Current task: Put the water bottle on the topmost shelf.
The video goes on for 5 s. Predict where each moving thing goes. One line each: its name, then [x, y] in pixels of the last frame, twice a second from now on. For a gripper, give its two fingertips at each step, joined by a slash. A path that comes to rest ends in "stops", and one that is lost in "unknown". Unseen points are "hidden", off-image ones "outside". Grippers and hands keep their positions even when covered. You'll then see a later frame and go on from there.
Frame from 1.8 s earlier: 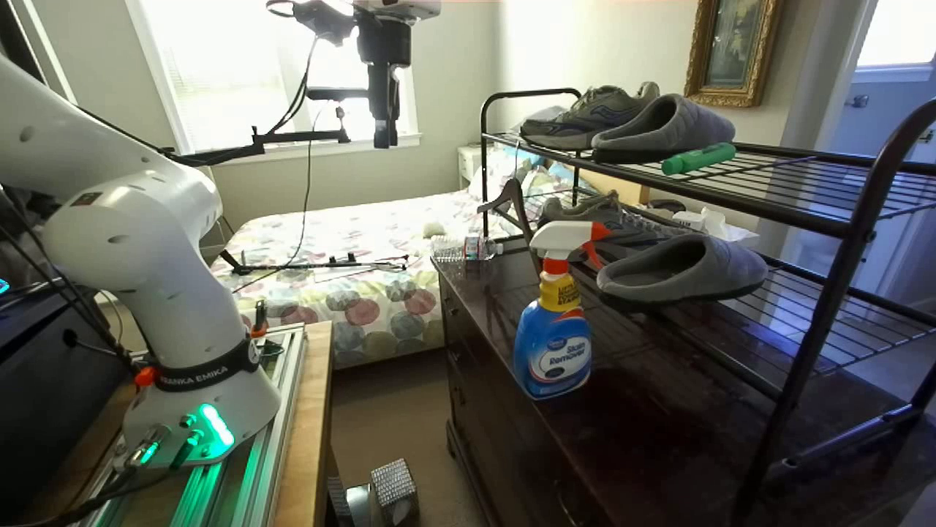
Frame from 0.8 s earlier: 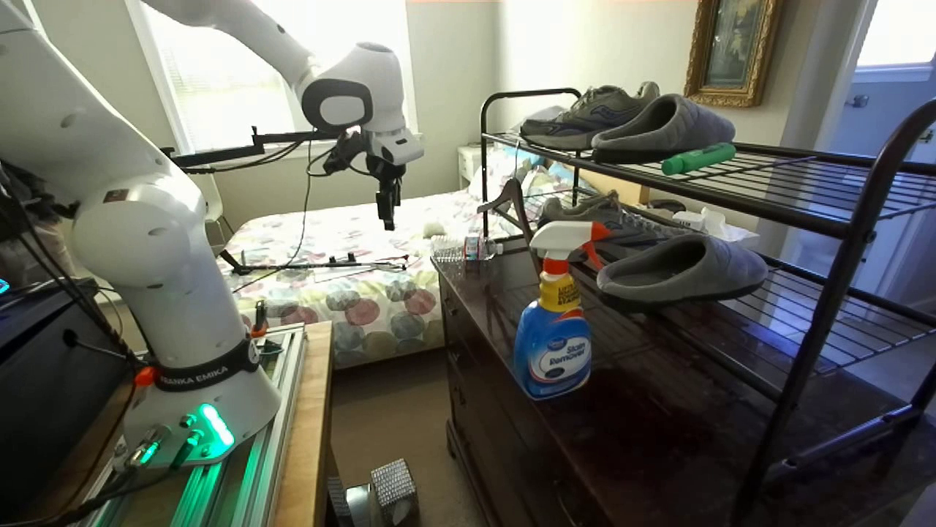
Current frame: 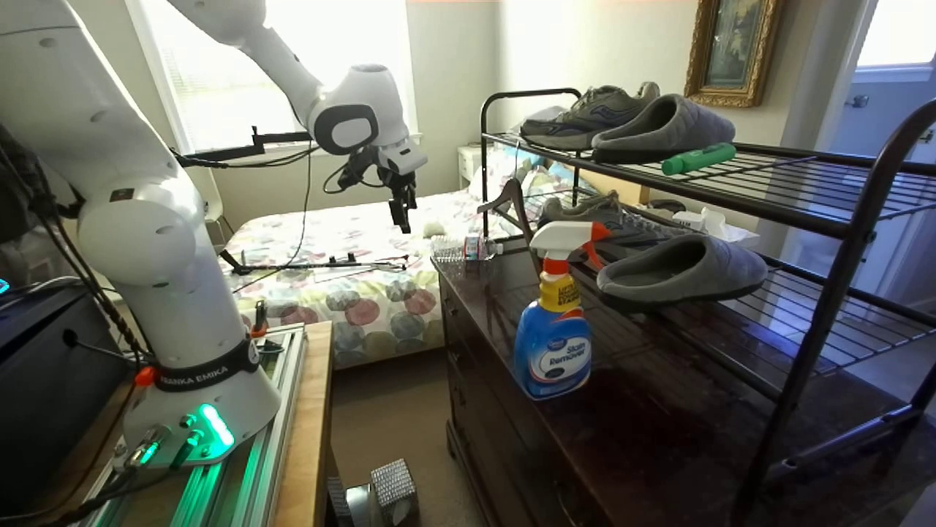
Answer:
clear plastic water bottle: [465, 249] [465, 249] [465, 249] [465, 249] [465, 249] [464, 247] [461, 250] [450, 262] [437, 262] [442, 245] [452, 216]
gripper: [407, 232]/[413, 210] [422, 239]/[426, 215] [433, 256]/[437, 232] [443, 251]/[445, 227] [454, 253]/[455, 231] [456, 254]/[456, 238] [450, 252]/[451, 244] [426, 267]/[432, 259] [418, 264]/[426, 254] [422, 251]/[431, 242] [435, 232]/[444, 224]

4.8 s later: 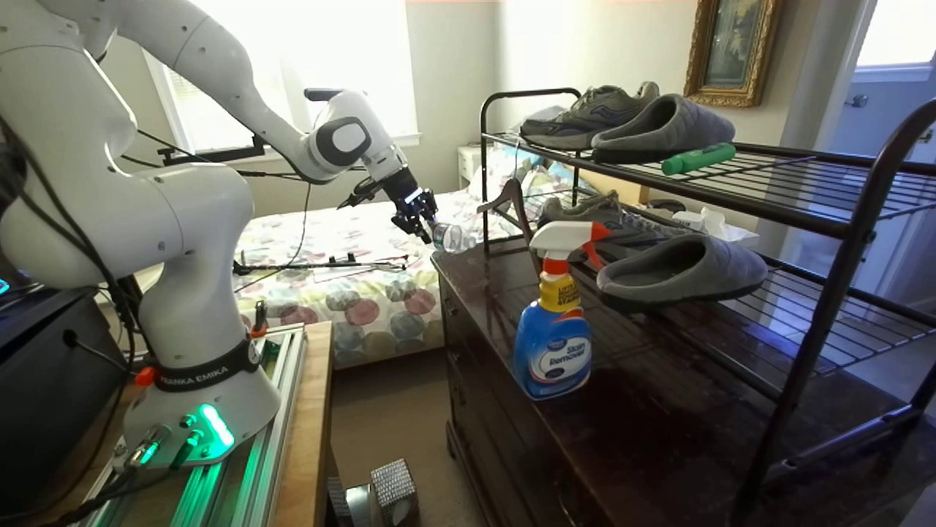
clear plastic water bottle: [448, 236] [459, 187] [471, 138] [475, 90] [493, 76] [535, 31] hidden hidden hidden hidden [667, 21]
gripper: [429, 241]/[437, 233] [448, 210]/[457, 202] [461, 152]/[472, 145] [463, 100]/[474, 93] [480, 93]/[490, 86] [539, 28]/[547, 23] outside outside outside outside [659, 13]/[656, 30]

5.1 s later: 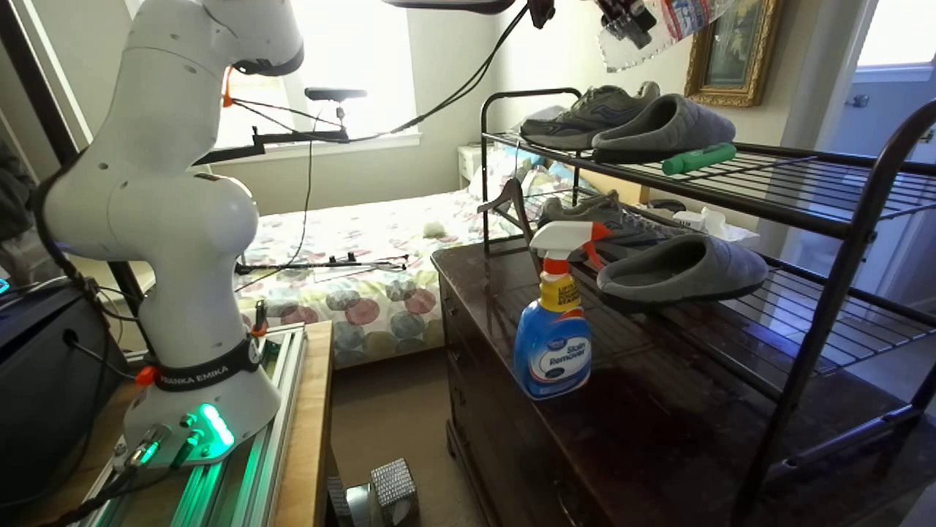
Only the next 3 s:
clear plastic water bottle: [667, 21] [656, 39] [649, 73] [646, 99] [643, 121] [641, 129] [641, 129]
gripper: [649, 23]/[646, 39] [636, 40]/[631, 52] [638, 75]/[628, 83] [645, 98]/[632, 105] [645, 91]/[620, 104] [656, 41]/[634, 59] [657, 37]/[636, 56]

